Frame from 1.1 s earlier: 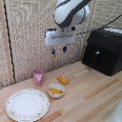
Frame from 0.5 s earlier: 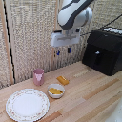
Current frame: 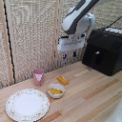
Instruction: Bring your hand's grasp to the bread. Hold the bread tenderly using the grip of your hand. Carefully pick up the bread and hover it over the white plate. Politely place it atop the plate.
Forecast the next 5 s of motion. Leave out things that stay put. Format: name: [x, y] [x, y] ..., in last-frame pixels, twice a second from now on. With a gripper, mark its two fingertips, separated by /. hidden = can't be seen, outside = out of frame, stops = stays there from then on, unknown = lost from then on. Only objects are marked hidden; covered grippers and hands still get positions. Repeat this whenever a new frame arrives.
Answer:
golden bread loaf: [63, 80] [63, 80] [63, 80] [63, 80] [63, 80] [63, 78] [65, 69] [63, 58] [52, 57] [40, 67] [31, 82]
gripper: [74, 56]/[66, 58] [72, 65]/[63, 67] [70, 72]/[61, 75] [69, 77]/[61, 80] [68, 80]/[60, 82] [68, 79]/[62, 81] [68, 69]/[63, 71] [67, 57]/[61, 59] [56, 56]/[49, 57] [44, 64]/[36, 66] [34, 80]/[26, 83]

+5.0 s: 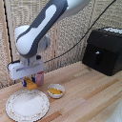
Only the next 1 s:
golden bread loaf: [30, 84] [27, 98] [27, 104]
gripper: [33, 82]/[25, 84] [30, 97]/[22, 100] [30, 104]/[22, 108]

